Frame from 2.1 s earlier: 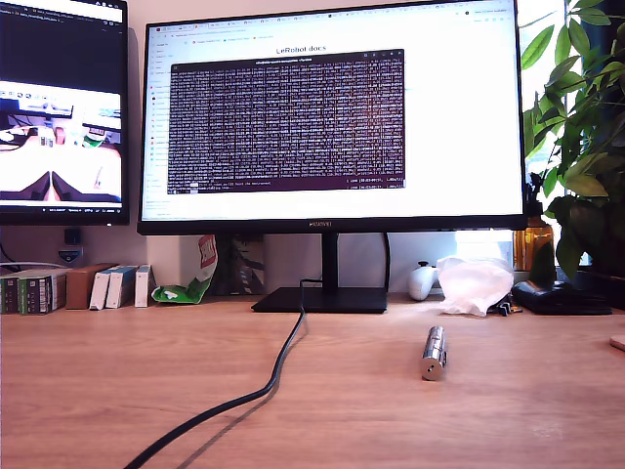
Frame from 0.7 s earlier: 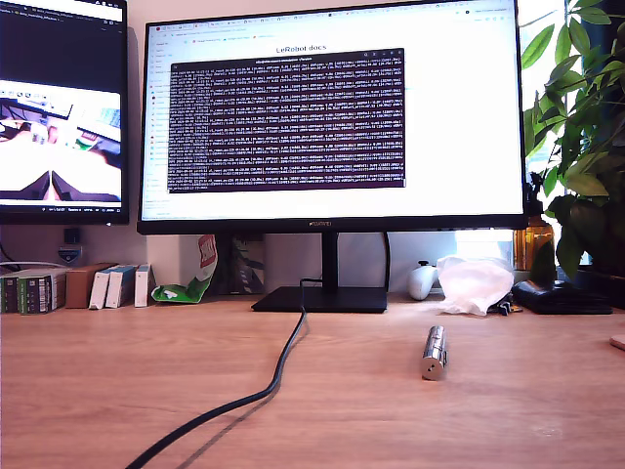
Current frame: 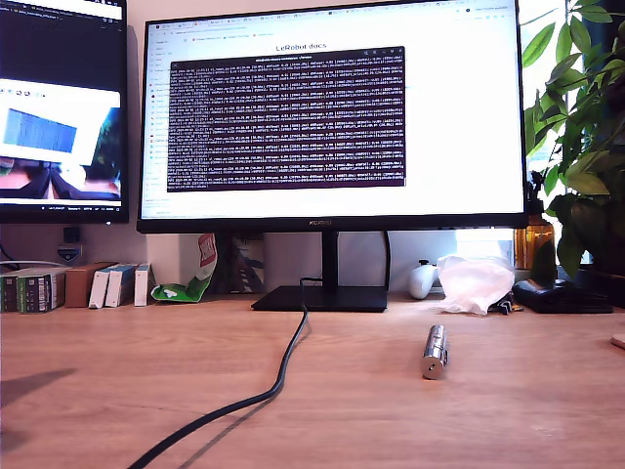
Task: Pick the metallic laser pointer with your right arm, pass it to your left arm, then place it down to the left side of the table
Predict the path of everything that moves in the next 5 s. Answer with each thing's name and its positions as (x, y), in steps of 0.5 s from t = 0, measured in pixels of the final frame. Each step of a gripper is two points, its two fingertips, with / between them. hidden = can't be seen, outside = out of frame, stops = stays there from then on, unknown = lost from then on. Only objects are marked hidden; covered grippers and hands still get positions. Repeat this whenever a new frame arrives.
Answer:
metallic laser pointer: (436, 352) (436, 352) (436, 352) (436, 352) (436, 352) (436, 352) (439, 352) (434, 343) (427, 332) (352, 235) (259, 115)
left gripper: outside outside (12, 38)/(12, 45) (18, 29)/(17, 36) (24, 29)/(24, 35) (31, 28)/(30, 34) (34, 27)/(33, 33) (41, 25)/(40, 32) (50, 23)/(48, 31) (87, 16)/(85, 43) (131, 8)/(130, 59)
right gripper: outside (520, 142)/(525, 147) (473, 240)/(482, 243) (452, 300)/(469, 305) (437, 317)/(466, 326) (422, 334)/(463, 347) (427, 343)/(454, 353) (420, 334)/(443, 342) (410, 319)/(433, 328) (334, 221)/(356, 230) (242, 101)/(264, 110)

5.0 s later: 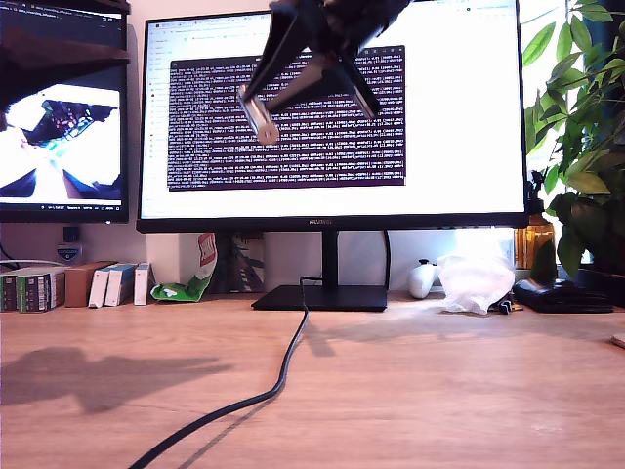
metallic laser pointer: (259, 115) (223, 34) (198, 25) (171, 16) (144, 7) (132, 3) (118, 5) (102, 9) (91, 12) (87, 15) (64, 48)
left gripper: (131, 8)/(130, 59) (149, 48)/(152, 93) (154, 0)/(159, 45) (161, 0)/(166, 32) (167, 0)/(172, 19) (170, 0)/(174, 11) (157, 0)/(160, 12) (142, 0)/(145, 18) (130, 1)/(134, 23) (126, 2)/(129, 26) (104, 50)/(97, 74)
right gripper: (242, 101)/(264, 110) (209, 18)/(231, 32) (184, 3)/(206, 19) outside outside outside (225, 13)/(250, 47) (281, 49)/(300, 72) (376, 109)/(383, 114) (466, 127)/(471, 127) (507, 97)/(512, 97)

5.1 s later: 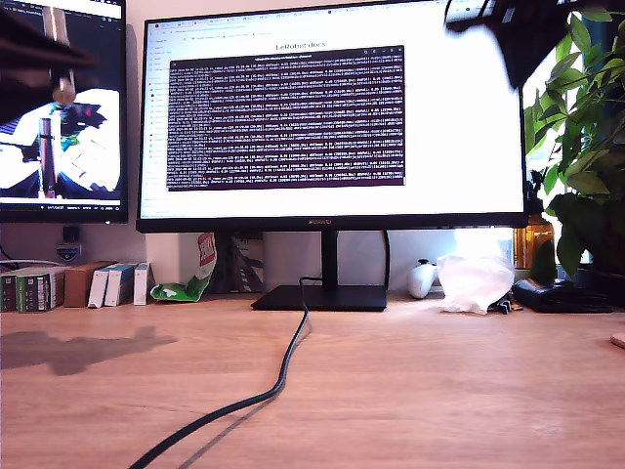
metallic laser pointer: (59, 56) (63, 117) (35, 180) (28, 255) (30, 311) (34, 342) (45, 358) stops
left gripper: (99, 62)/(89, 86) (102, 129)/(95, 148) (67, 196)/(49, 205) (50, 278)/(27, 277) (39, 339)/(18, 326) (44, 340)/(23, 330) (69, 307)/(45, 311) (84, 279)/(77, 279) (120, 230)/(115, 230) (124, 149)/(119, 149) (99, 91)/(94, 92)
right gripper: (513, 89)/(518, 89) (561, 88)/(566, 88) outside outside outside outside outside outside outside outside outside

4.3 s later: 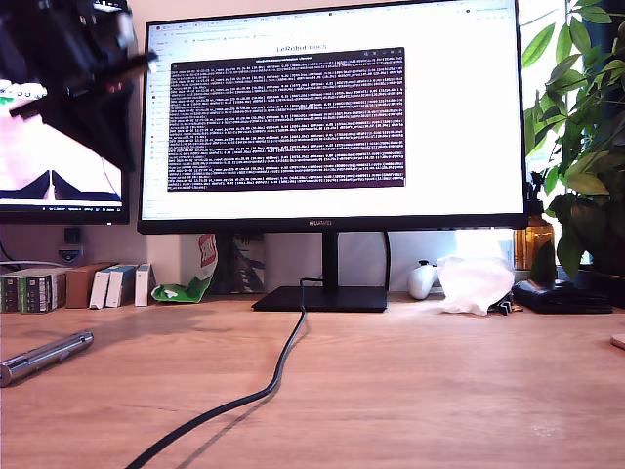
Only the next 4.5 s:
left gripper: (134, 172)/(129, 172) (109, 114)/(104, 115) (84, 56)/(79, 58) (34, 120)/(29, 124) outside outside outside outside outside outside

